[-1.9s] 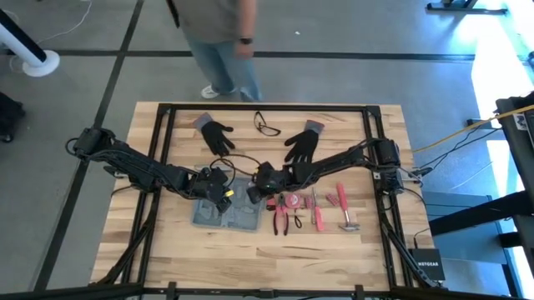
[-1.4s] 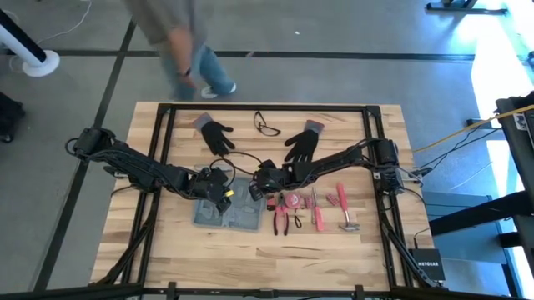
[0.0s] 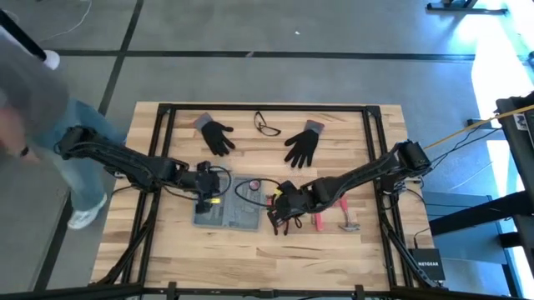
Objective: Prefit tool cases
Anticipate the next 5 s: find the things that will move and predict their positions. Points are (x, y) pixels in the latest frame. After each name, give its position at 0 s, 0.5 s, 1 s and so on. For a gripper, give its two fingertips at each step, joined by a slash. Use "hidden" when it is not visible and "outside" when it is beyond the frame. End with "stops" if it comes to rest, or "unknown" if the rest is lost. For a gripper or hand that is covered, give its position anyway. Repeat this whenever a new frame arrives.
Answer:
grey plastic tool case: (228, 203) (228, 203) (228, 203) (228, 203) (228, 203) (228, 203) (228, 203) (215, 187) (208, 172) stops
black tape roll with pink core: (255, 184) (255, 184) (255, 184) (255, 184) (255, 184) hidden hidden (237, 167) (223, 151) stops
pink and black pliers: (281, 215) (282, 215) (282, 216) (278, 214) (271, 207) (259, 182) (254, 182) (253, 188) (252, 192) (264, 178) (264, 178)
black work glove with grey cuff: (214, 134) (214, 134) (214, 134) (214, 134) (214, 134) (214, 134) (214, 134) (214, 134) (204, 123) stops
grey utility knife: (214, 167) (214, 167) (214, 167) (214, 167) (214, 167) (214, 167) (214, 167) (213, 159) (209, 144) stops
robot's left gripper: (220, 192)/(220, 192) (215, 184)/(215, 184) (215, 185)/(215, 185) (214, 190)/(214, 190) (205, 204)/(205, 204) (209, 215)/(209, 215) (213, 222)/(213, 222) (195, 208)/(195, 208) (206, 198)/(206, 198) (208, 177)/(208, 177) (193, 177)/(193, 177)
robot's right gripper: (278, 213)/(281, 212) (279, 217)/(290, 214) (286, 215)/(287, 214) (283, 212)/(284, 211) (270, 203)/(271, 202) (260, 181)/(261, 181) (256, 184)/(256, 183) (256, 190)/(256, 189) (256, 192)/(256, 191) (267, 178)/(267, 177) (267, 177)/(268, 175)

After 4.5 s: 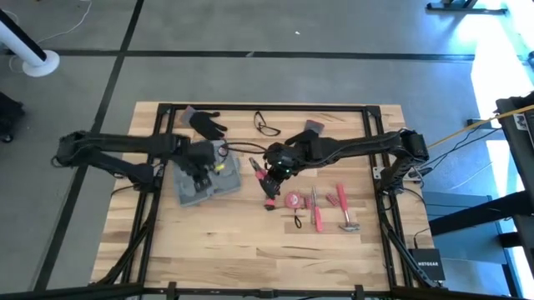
grey plastic tool case: (206, 172) (206, 173) (208, 172) (213, 187) (218, 202) (219, 205) (219, 205) (217, 195) (214, 184) stops
black tape roll with pink core: (223, 151) (223, 151) (225, 150) (238, 175) (244, 210) (243, 222) (243, 222) hidden hidden (225, 207) (224, 207)
pink and black pliers: (264, 178) (264, 178) (264, 178) (264, 178) (264, 176) (264, 169) stops
robot's left gripper: (208, 177)/(208, 177) (193, 177)/(193, 177) (198, 170)/(198, 170) (212, 170)/(212, 170) (224, 179)/(224, 179) (212, 211)/(212, 211) (220, 217)/(220, 217) (211, 205)/(211, 205) (214, 195)/(214, 195) (216, 162)/(216, 162) (215, 168)/(215, 168)
robot's right gripper: (267, 178)/(267, 177) (267, 177)/(268, 175) (267, 177)/(268, 176) (267, 176)/(268, 175) (267, 175)/(268, 174) (267, 169)/(268, 168) stops

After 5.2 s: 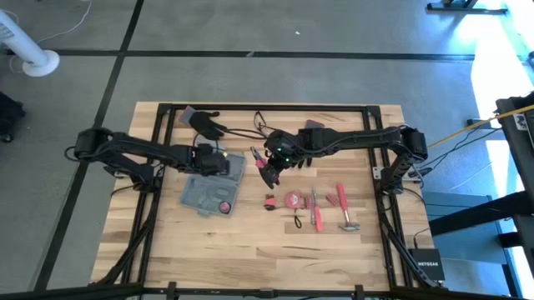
grey plastic tool case: (214, 183) (219, 187) (217, 208) (219, 209) (219, 209) (218, 209) (217, 208) (217, 208) (221, 210) (229, 212) (234, 212)
black tape roll with pink core: (224, 207) (228, 212) (198, 229) (197, 231) (197, 231) (194, 230) (192, 230) (192, 231) (196, 232) (204, 233) (207, 231)
pink and black pliers: (263, 167) (263, 167) (263, 167) (260, 163) (257, 163) (254, 168) (253, 171) (253, 171) (255, 175) (253, 189) (240, 214)
robot's left gripper: (215, 168)/(215, 168) (224, 175)/(224, 175) (231, 198)/(231, 198) (238, 198)/(238, 198) (179, 192)/(179, 192) (180, 198)/(180, 198) (190, 197)/(190, 197) (178, 198)/(178, 198) (182, 203)/(182, 203) (196, 202)/(196, 202) (199, 196)/(199, 196)
robot's right gripper: (267, 167)/(268, 166) (267, 167)/(267, 166) (266, 166)/(267, 166) (264, 163)/(265, 163) (260, 162)/(260, 161) (257, 164)/(257, 164) (256, 170)/(257, 170) (256, 171)/(256, 171) (256, 175)/(257, 174) (255, 192)/(256, 191) (239, 217)/(240, 217)

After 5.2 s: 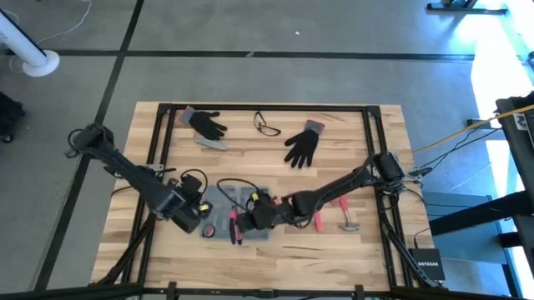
pink and black pliers: (235, 224) (220, 221) (223, 219) (225, 219) (226, 220) stops
robot's left gripper: (202, 194)/(202, 194) (199, 187)/(199, 187) (199, 188)/(199, 188) (199, 187)/(199, 187) (199, 187)/(199, 187) (197, 194)/(197, 194) (212, 215)/(212, 215) (226, 222)/(226, 222) (232, 211)/(232, 211) (235, 211)/(235, 211) (226, 198)/(226, 198)
robot's right gripper: (237, 220)/(238, 220) (222, 220)/(223, 220) (228, 218)/(229, 217) (230, 220)/(231, 220) (227, 222)/(233, 221) (238, 209)/(245, 207) (245, 218)/(245, 218) (265, 189)/(265, 189) (271, 185)/(271, 185) (277, 179)/(277, 179) (226, 239)/(226, 239)

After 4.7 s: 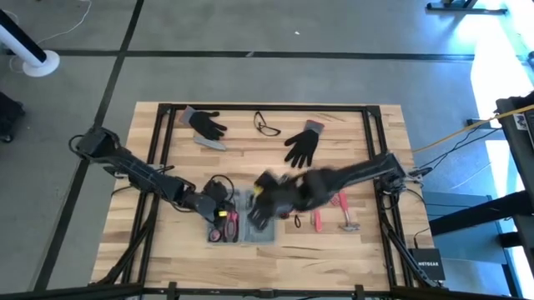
robot's left gripper: (234, 207)/(234, 207) (219, 197)/(219, 197) (218, 199)/(218, 199) (219, 201)/(219, 201) (216, 214)/(216, 214) stops
robot's right gripper: (259, 202)/(259, 202) (221, 244)/(221, 244) (226, 237)/(226, 237) (229, 234)/(229, 234) (239, 229)/(239, 229) (241, 236)/(241, 236) (242, 235)/(242, 235) (232, 209)/(232, 209) (231, 216)/(231, 216) (237, 205)/(237, 205) (289, 198)/(289, 198)

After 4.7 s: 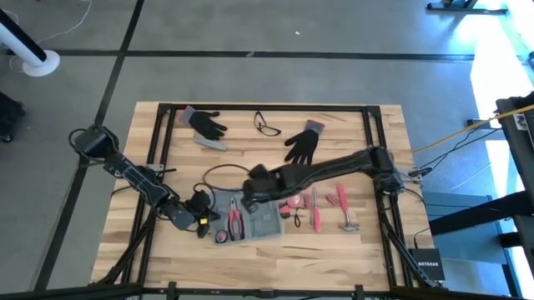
grey plastic tool case: (245, 215) (242, 214) (238, 214) (237, 213) (237, 213) (237, 213) (237, 213) (237, 213) (243, 216) (258, 217) (270, 217)
black tape roll with pink core: (221, 237) (218, 237) (216, 237) (214, 237) (214, 237) (214, 237) (214, 237) (214, 237) (222, 240) (235, 239) (246, 238)
pink and black pliers: (235, 220) (232, 220) (229, 219) (228, 219) (228, 219) (228, 219) (228, 219) (228, 219) (234, 222) (249, 222) (260, 223)
pink tape measure: (295, 201) (295, 201) (295, 201) (295, 201) (295, 201) (293, 201) (291, 200) (249, 194) (243, 197) hidden hidden
hex key set in pink holder: (284, 211) (284, 211) (284, 211) (284, 211) (284, 211) (284, 211) (284, 211) (284, 211) (284, 211) (297, 212) (308, 212)
robot's left gripper: (220, 218)/(220, 218) (215, 219)/(215, 219) (219, 202)/(219, 202) (216, 170)/(216, 170) (215, 172)/(215, 172) (213, 172)/(213, 172) (215, 170)/(215, 170) (199, 190)/(199, 190) (206, 215)/(206, 215) (232, 211)/(232, 211) (219, 200)/(219, 200)
robot's right gripper: (257, 193)/(257, 193) (290, 202)/(290, 202) (298, 186)/(298, 186) (290, 204)/(292, 196) (297, 205)/(296, 185) (295, 209)/(294, 191) (288, 201)/(290, 188) (247, 200)/(253, 188) (239, 202)/(246, 192) (238, 205)/(246, 196) (235, 209)/(246, 205)

